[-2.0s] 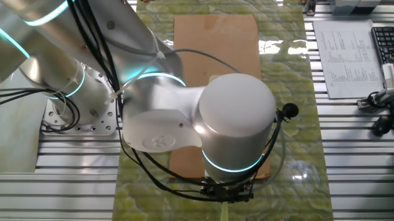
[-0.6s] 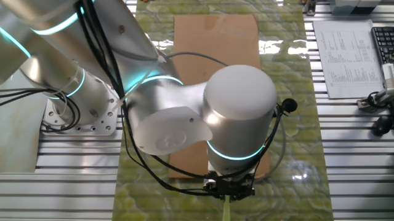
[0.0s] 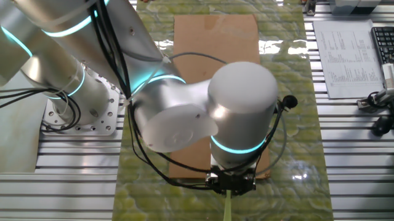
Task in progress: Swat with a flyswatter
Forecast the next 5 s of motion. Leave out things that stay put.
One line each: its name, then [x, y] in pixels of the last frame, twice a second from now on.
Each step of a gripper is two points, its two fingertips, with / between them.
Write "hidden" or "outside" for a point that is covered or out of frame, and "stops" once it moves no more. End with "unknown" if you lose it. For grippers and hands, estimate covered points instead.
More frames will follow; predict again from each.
gripper: [227, 195]/[231, 195] [227, 192]/[231, 192] [228, 195]/[232, 194] [225, 198]/[229, 197] [227, 200]/[230, 200] [228, 199]/[232, 199] [229, 197]/[233, 197] [231, 202]/[234, 202] [231, 207]/[235, 207] [232, 207]/[236, 206] [230, 199]/[234, 199]

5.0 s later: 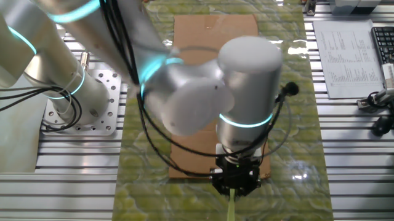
green flyswatter: [234, 144] [233, 141] [231, 138] [226, 139] [225, 142] [226, 146] stops
gripper: [230, 199]/[234, 199] [226, 188]/[230, 189] [226, 185]/[230, 185] [226, 182]/[230, 183] [225, 185]/[233, 185] [222, 182]/[230, 183] [225, 178]/[225, 178] [220, 172]/[220, 172] [219, 170]/[219, 170] stops

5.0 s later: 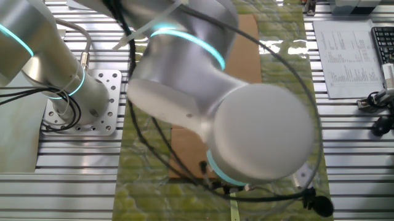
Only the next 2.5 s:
gripper: [221, 168]/[221, 168] [245, 151]/[245, 151] [249, 127]/[249, 127] [259, 120]/[259, 120] [259, 110]/[259, 110] [258, 110]/[258, 110]

